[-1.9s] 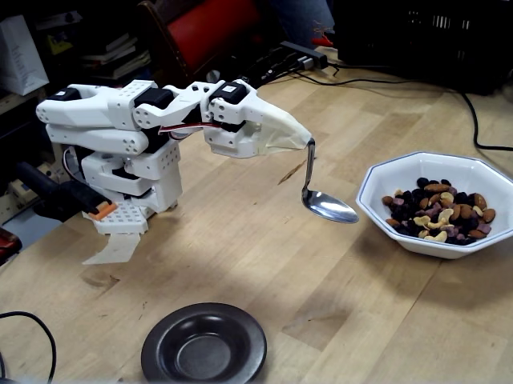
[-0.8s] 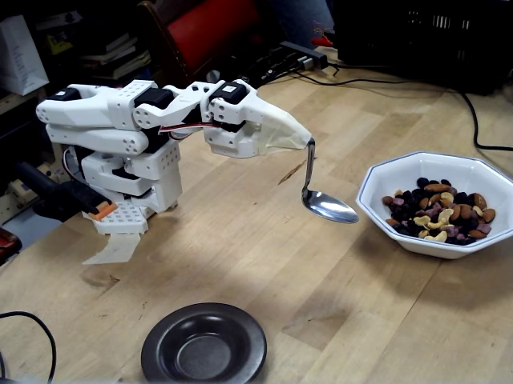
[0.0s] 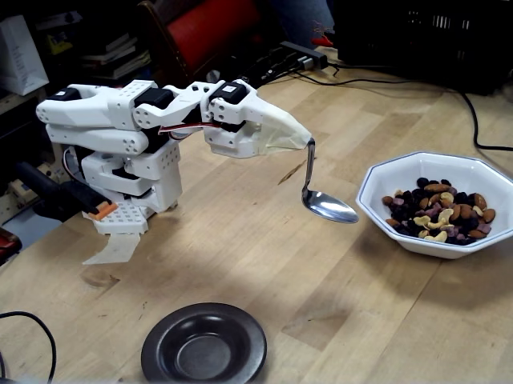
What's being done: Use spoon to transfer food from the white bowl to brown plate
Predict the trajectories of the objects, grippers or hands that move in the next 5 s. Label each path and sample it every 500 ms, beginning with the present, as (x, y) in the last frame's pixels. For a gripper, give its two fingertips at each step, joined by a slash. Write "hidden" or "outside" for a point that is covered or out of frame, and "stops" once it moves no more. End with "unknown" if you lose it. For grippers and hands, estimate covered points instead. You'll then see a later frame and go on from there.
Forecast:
metal spoon: (323, 195) (323, 195) (323, 195) (323, 195) (323, 195) (323, 195) (323, 205) (339, 203) (362, 211) (400, 213) (403, 226)
gripper: (301, 134)/(301, 133) (301, 134)/(301, 133) (301, 134)/(301, 133) (301, 134)/(301, 133) (301, 134)/(301, 133) (301, 134)/(301, 133) (301, 131)/(302, 130) (327, 147)/(328, 146) (342, 142)/(343, 141) (365, 172)/(366, 171) (388, 141)/(389, 140)

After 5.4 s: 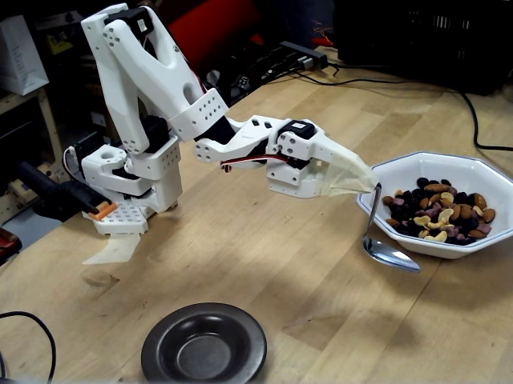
metal spoon: (385, 243) (390, 234) (404, 177) (395, 199) (400, 211) (409, 218) (417, 219) (416, 217) (415, 214) (414, 205) (414, 199)
portion of nuts and dried fruit: (432, 217) (432, 217) (432, 217) (432, 217) (432, 217) (432, 217) (432, 216) (432, 216) (431, 213) (429, 206) (429, 203)
gripper: (373, 172)/(374, 171) (376, 161)/(376, 160) (388, 114)/(388, 113) (388, 121)/(389, 120) (398, 153)/(398, 152) (410, 157)/(410, 157) (415, 163)/(415, 163) (414, 153)/(414, 153) (410, 165)/(409, 165) (405, 152)/(405, 152) (406, 152)/(406, 151)

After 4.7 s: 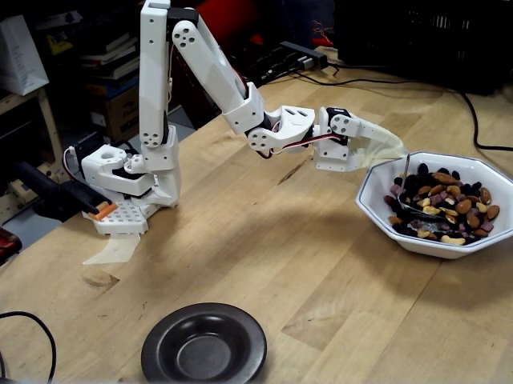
metal spoon: (413, 201) (414, 198) (432, 196) (438, 194) (454, 202) (453, 193) (456, 189) (445, 239) (410, 283) (354, 337) (281, 354)
portion of nuts and dried fruit: (428, 203) (429, 202) (442, 201) (448, 198) (462, 206) (461, 199) (465, 197) (454, 248) (419, 296) (366, 355) (289, 371)
brown almond: (463, 206) (460, 205) (469, 206) (479, 199) (487, 214) (473, 296) (436, 285) stops
gripper: (405, 152)/(405, 152) (406, 153)/(406, 152) (438, 146)/(438, 145) (445, 145)/(445, 144) (448, 152)/(448, 151) (434, 138)/(434, 137) (430, 134)/(430, 133) (410, 174)/(411, 173) (377, 210)/(378, 209) (313, 254)/(315, 252) (245, 276)/(247, 275)

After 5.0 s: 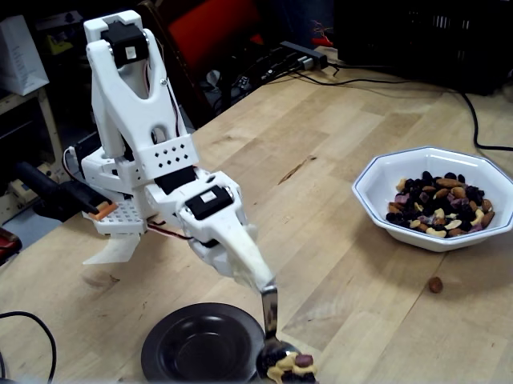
metal spoon: (281, 354) (253, 326) (212, 310) (190, 305) (184, 306) (175, 314) (172, 337) (173, 346) stops
portion of nuts and dried fruit: (289, 371) (261, 343) (218, 326) (196, 321) (188, 323) (179, 331) (176, 352) (176, 359) (176, 362) (184, 366) (193, 362)
gripper: (245, 276)/(247, 275) (214, 239)/(215, 237) (184, 217)/(185, 216) (150, 221)/(152, 220) (150, 220)/(152, 220) (150, 220)/(152, 220) (157, 251)/(159, 251) (163, 282)/(165, 282) (165, 288)/(166, 288) (194, 279)/(195, 279) (201, 276)/(202, 276)

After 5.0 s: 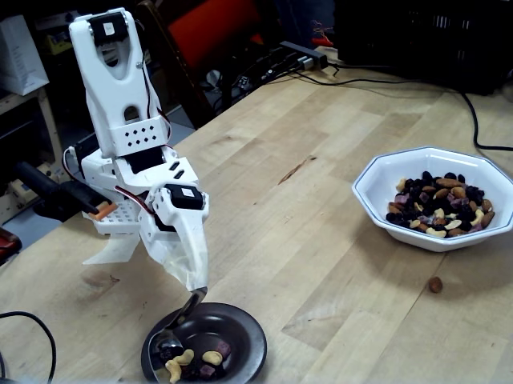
metal spoon: (172, 346) (165, 346) (163, 346) (166, 338) (281, 270) (374, 207) (407, 184) (400, 215) (379, 182) (352, 151) (331, 143)
portion of nuts and dried fruit: (193, 362) (202, 361) stops
gripper: (201, 276)/(202, 276) (201, 275)/(203, 275) (202, 275)/(203, 275) (205, 250)/(206, 250) (280, 171)/(282, 171) (342, 115)/(343, 115) (362, 102)/(363, 101) (372, 147)/(373, 146) (348, 106)/(349, 105) (321, 82)/(321, 81) (289, 70)/(289, 69)

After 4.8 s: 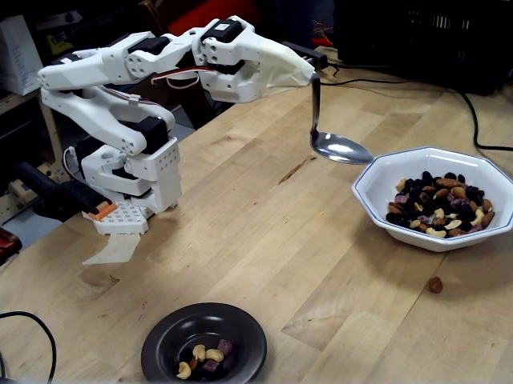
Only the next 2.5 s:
metal spoon: (333, 137) (327, 152) (321, 168) (322, 176) (326, 174) (326, 174)
gripper: (299, 64)/(300, 63) (275, 72)/(276, 71) (284, 108)/(285, 107) stops

